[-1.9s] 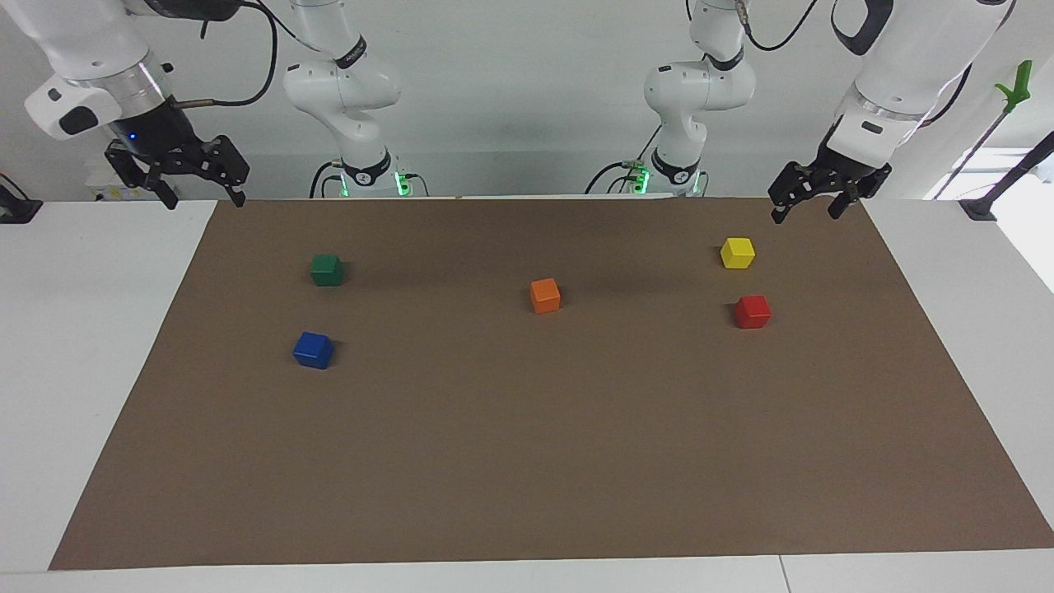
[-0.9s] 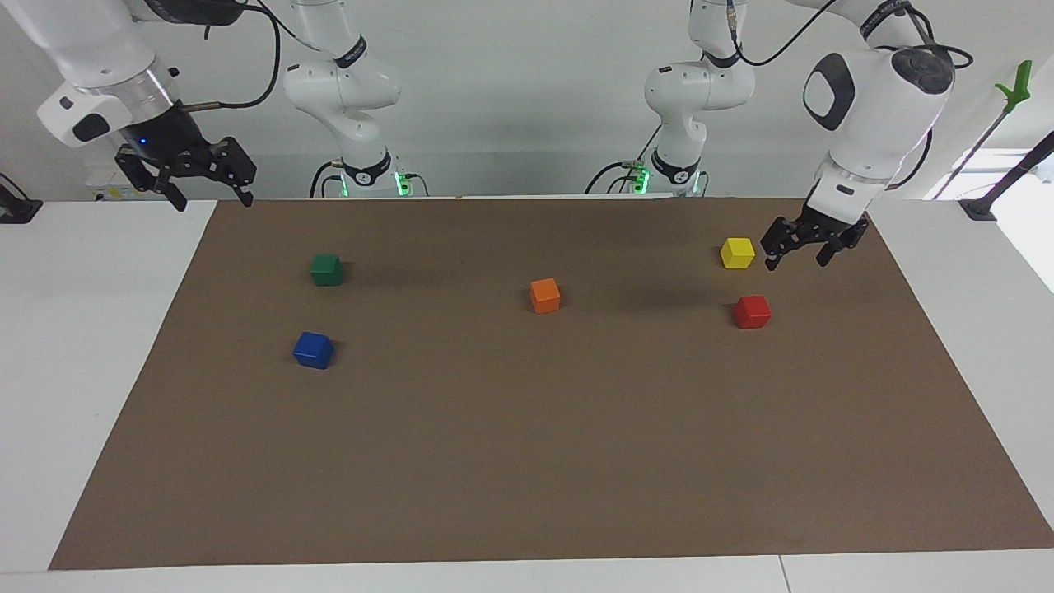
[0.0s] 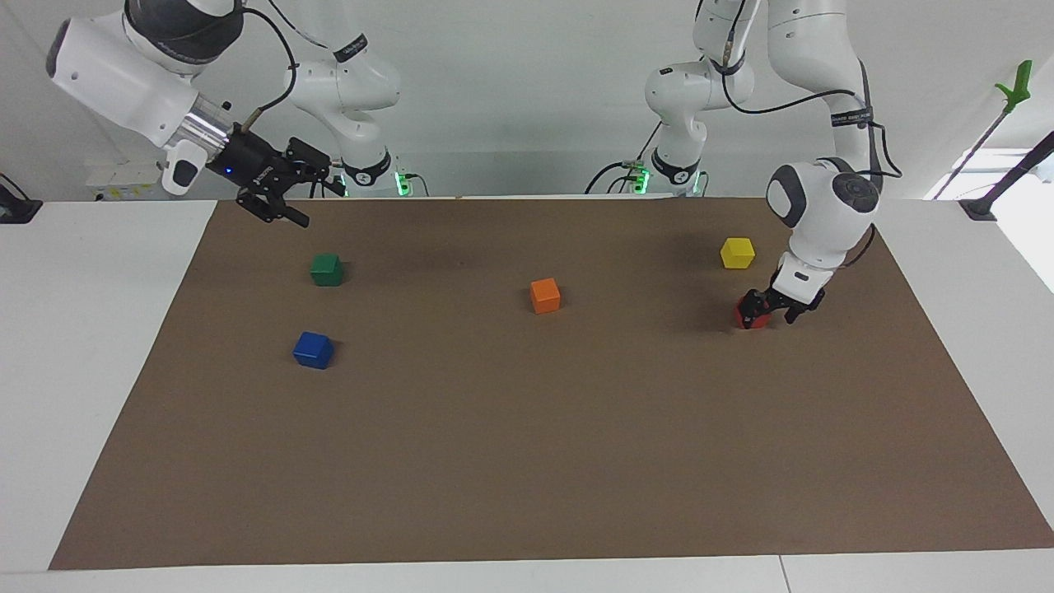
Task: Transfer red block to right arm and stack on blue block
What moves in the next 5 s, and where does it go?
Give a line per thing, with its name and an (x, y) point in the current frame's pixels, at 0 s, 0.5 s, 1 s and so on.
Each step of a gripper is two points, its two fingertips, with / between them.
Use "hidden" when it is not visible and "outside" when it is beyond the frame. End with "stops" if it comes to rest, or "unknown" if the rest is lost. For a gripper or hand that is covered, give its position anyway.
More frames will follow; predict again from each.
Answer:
red block: (753, 311) (753, 294) (744, 261) (659, 170) (586, 123) (552, 124) stops
robot's left gripper: (750, 325)/(790, 319) (744, 319)/(776, 315) (737, 267)/(761, 260) (663, 146)/(683, 136) (575, 143)/(584, 130) (551, 133)/(559, 119) stops
robot's right gripper: (308, 221)/(343, 193) (364, 226)/(380, 187) (407, 199)/(403, 154) (447, 177)/(425, 132) (506, 152)/(476, 110) (527, 164)/(495, 125) (546, 160)/(513, 120) (557, 154)/(521, 115) (566, 154)/(528, 116) (575, 144)/(536, 108) (572, 129)/(547, 107)

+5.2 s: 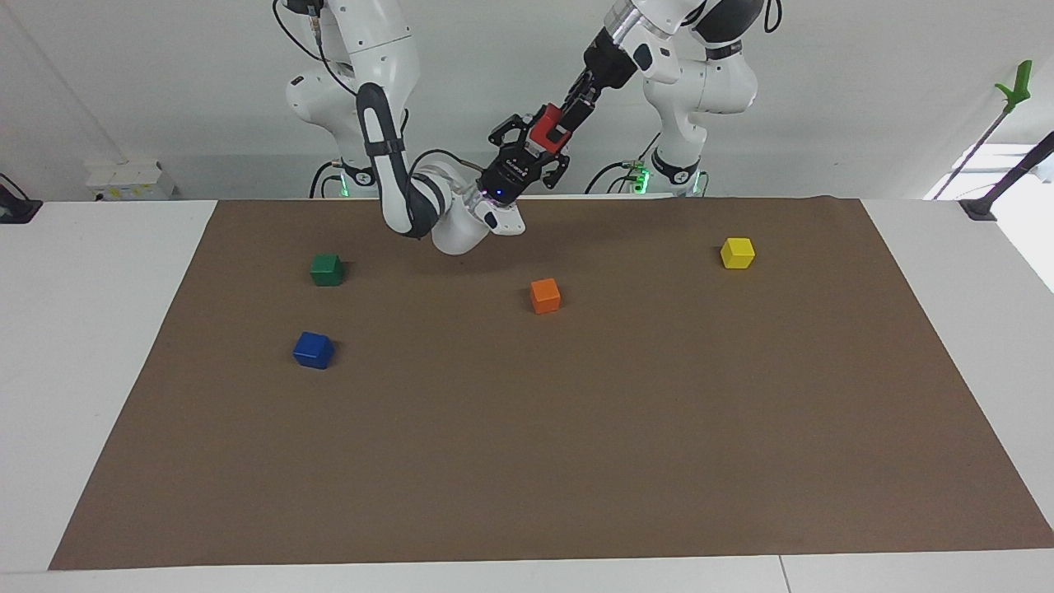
red block: (550, 129) (551, 134) (546, 144) (502, 163) (442, 171) (399, 183) (350, 203) (312, 249) (295, 303) (290, 325) (294, 333)
robot's left gripper: (551, 138)/(555, 123) (547, 135)/(555, 110) (595, 134)/(597, 108) (646, 149)/(645, 123) (743, 172)/(757, 154) (770, 192)/(815, 178) (791, 205)/(843, 193) (797, 216)/(846, 205) (790, 205)/(842, 195) (786, 205)/(839, 196) (780, 203)/(834, 196)
robot's right gripper: (572, 129)/(547, 107) (574, 129)/(549, 108) (568, 145)/(544, 122) (524, 171)/(506, 142) (462, 181)/(456, 149) (406, 197)/(419, 169) (341, 217)/(370, 205) (294, 253)/(326, 253) (288, 309)/(319, 311) (279, 332)/(308, 337) (285, 336)/(313, 342)

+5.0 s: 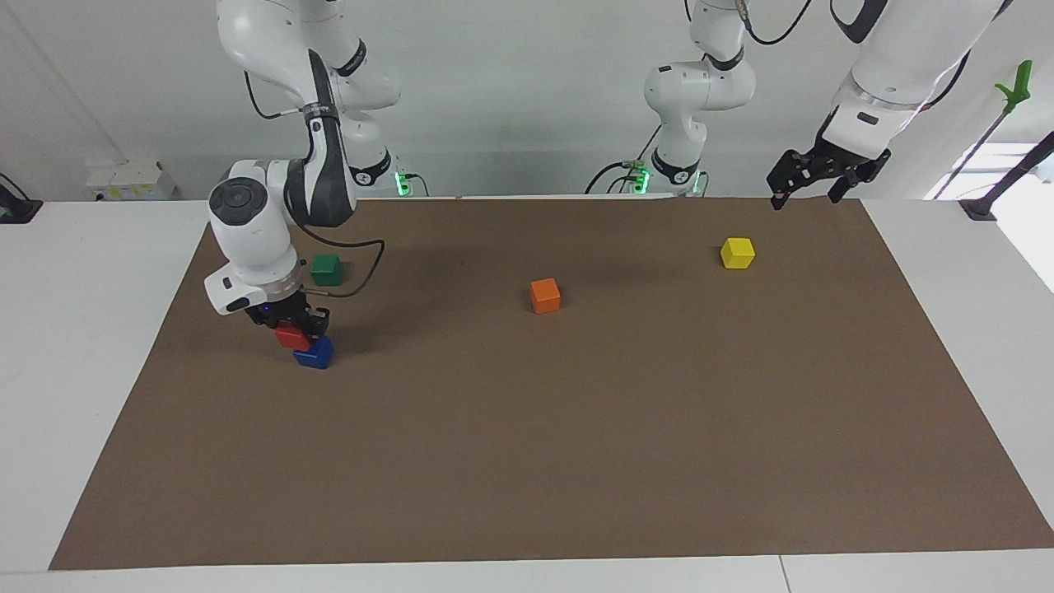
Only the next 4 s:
robot's left gripper: (781, 203)/(834, 196) (781, 209)/(834, 201) (784, 197)/(838, 189) (800, 103)/(857, 96) (789, 80)/(845, 73) (793, 156)/(848, 148) (785, 202)/(839, 195) stops
robot's right gripper: (284, 336)/(312, 341) (292, 343)/(319, 348) (293, 342)/(326, 349) (283, 337)/(328, 347) (247, 290)/(302, 296) (225, 218)/(286, 215) (193, 204)/(257, 201) (187, 210)/(251, 209) (188, 210)/(251, 209)

